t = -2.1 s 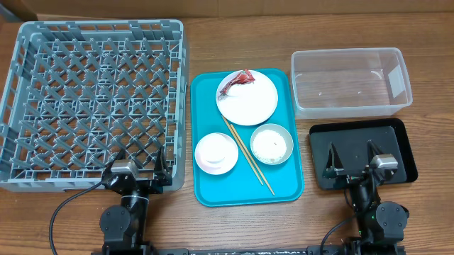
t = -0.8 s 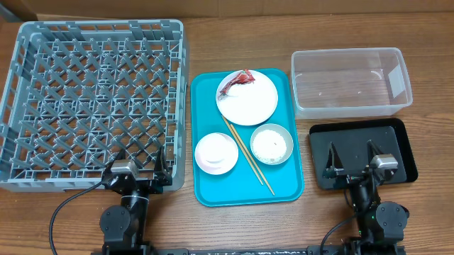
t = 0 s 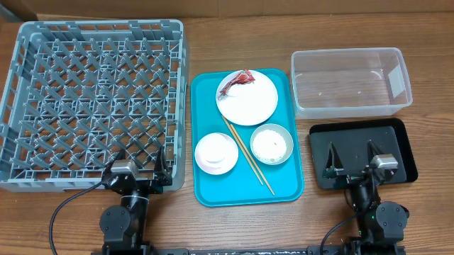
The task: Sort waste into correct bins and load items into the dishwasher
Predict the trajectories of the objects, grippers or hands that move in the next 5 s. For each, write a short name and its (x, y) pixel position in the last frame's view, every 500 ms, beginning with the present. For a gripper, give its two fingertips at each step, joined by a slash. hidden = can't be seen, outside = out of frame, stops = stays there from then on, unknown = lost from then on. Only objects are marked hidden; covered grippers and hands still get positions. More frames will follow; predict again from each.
robot's left gripper: (125, 151)/(160, 149) (125, 151)/(161, 149) (126, 159)/(161, 155) (120, 161)/(157, 156) (121, 160)/(158, 152) (123, 157)/(160, 149) stops
robot's right gripper: (331, 143)/(367, 142) (331, 143)/(367, 142) (330, 146)/(364, 147) (337, 134)/(373, 139) (329, 117)/(364, 125) (284, 74)/(316, 75) (229, 69)/(261, 69) (216, 91)/(240, 93) (236, 103)/(236, 103) (267, 84)/(267, 84) (312, 60)/(312, 60)

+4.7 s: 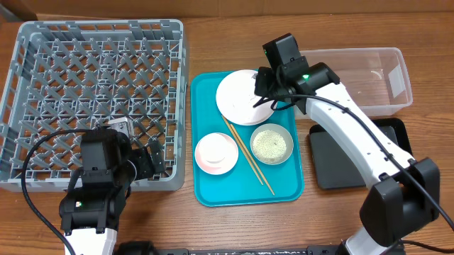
red wrapper: hidden (272, 94) (270, 97) (271, 99) (269, 97) (266, 93) (299, 65) (319, 64) (311, 91) stops
robot's right gripper: (267, 84)/(267, 84) (328, 63)/(328, 63) (274, 75)/(294, 73) (262, 95)/(281, 94) (267, 107)/(278, 107) (271, 110)/(271, 110) (294, 78)/(294, 78) (319, 84)/(336, 91) (279, 72)/(300, 79) (235, 91)/(258, 94) (240, 103)/(251, 105)

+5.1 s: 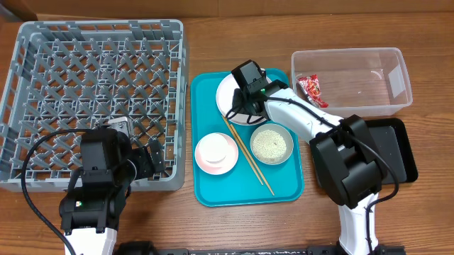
crumpled white tissue: hidden (312, 54) (318, 78) hidden hidden (323, 81) stops
pale grey bowl: (272, 144) (272, 144) (272, 144) (272, 144) hidden hidden (273, 145) (275, 148) hidden (323, 130) (330, 135)
white rice: (270, 145) (270, 145) (270, 145) (270, 145) hidden hidden hidden hidden hidden (325, 133) (334, 140)
robot's right gripper: (243, 104)/(249, 105) (277, 83)/(279, 84) (324, 84)/(335, 90) (304, 90)/(329, 100) (258, 140)/(281, 138) (252, 160)/(265, 155) (261, 163)/(266, 161) (263, 160)/(263, 160) (264, 153)/(264, 153) (284, 125)/(284, 125) (324, 118)/(324, 118)

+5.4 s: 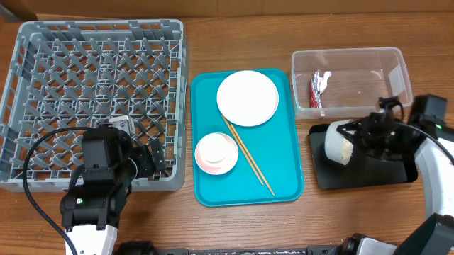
pale grey bowl: (339, 142) (353, 136) (367, 130) (375, 129) (349, 117) (313, 102) (283, 90) (275, 92) (266, 95) (247, 99) (237, 98)
white rice: (346, 149) (349, 150) (351, 152) (356, 152) stops
robot's right gripper: (338, 130)/(338, 130) (349, 127)/(349, 127) (376, 122)/(376, 122) (390, 123)/(390, 123) (370, 121)/(370, 121) (320, 116)/(320, 116) (267, 92)/(267, 92) (256, 97)/(256, 97) (254, 102)/(254, 102) (246, 105)/(255, 101) (246, 113)/(258, 109)

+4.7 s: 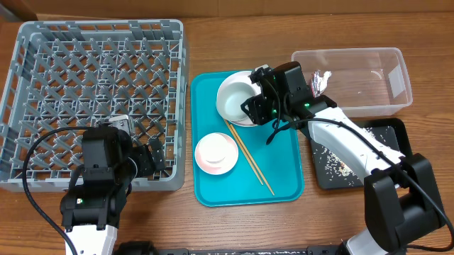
white cup: (215, 149) (215, 149) (215, 149) (214, 149) (213, 148) (212, 150) (217, 151) (245, 106) (228, 108) (221, 108) (221, 110)
robot's left gripper: (124, 152)/(160, 144) (124, 152)/(160, 144) (124, 152)/(160, 144) (124, 153)/(160, 144) (124, 153)/(160, 144) (124, 153)/(160, 144) (124, 153)/(160, 144) (136, 144)/(171, 138) (188, 111)/(205, 116) (217, 110)/(220, 125) (227, 112)/(229, 124)
robot's right gripper: (243, 108)/(255, 103) (245, 120)/(256, 117) (227, 138)/(243, 135) (230, 142)/(243, 141) (227, 138)/(240, 136) (221, 148)/(236, 145) (227, 150)/(227, 150) (255, 107)/(255, 107) (244, 107)/(244, 107) (236, 107)/(236, 107) (235, 109)/(235, 109)

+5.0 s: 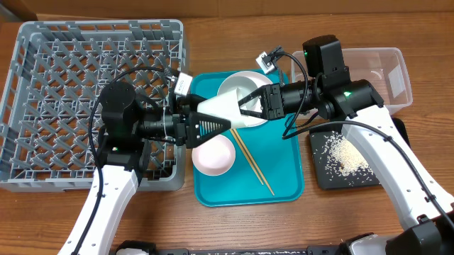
white cup: (221, 110) (223, 106) (203, 99) (145, 111) (114, 132) (117, 140) stops
small pink plate: (214, 154) (214, 154) (214, 154) (214, 154) (214, 154) (214, 154) (214, 154) (214, 154) (214, 154) (214, 153) (216, 142)
robot's left gripper: (227, 112)/(229, 125) (226, 109)/(229, 120) (199, 103)/(211, 106) (123, 122)/(145, 115) (106, 148)/(128, 138) (109, 152)/(132, 143) (100, 147)/(133, 133) (168, 114)/(201, 117) (222, 142)/(248, 155) (233, 164)/(234, 164) (236, 144)/(236, 144)
robot's right gripper: (235, 109)/(235, 109) (232, 112)/(234, 112) (267, 105)/(271, 106) (307, 119)/(312, 120) (314, 121)/(320, 122) (311, 121)/(322, 123) (308, 121)/(327, 124) (317, 117)/(335, 123) (320, 117)/(339, 123) stops

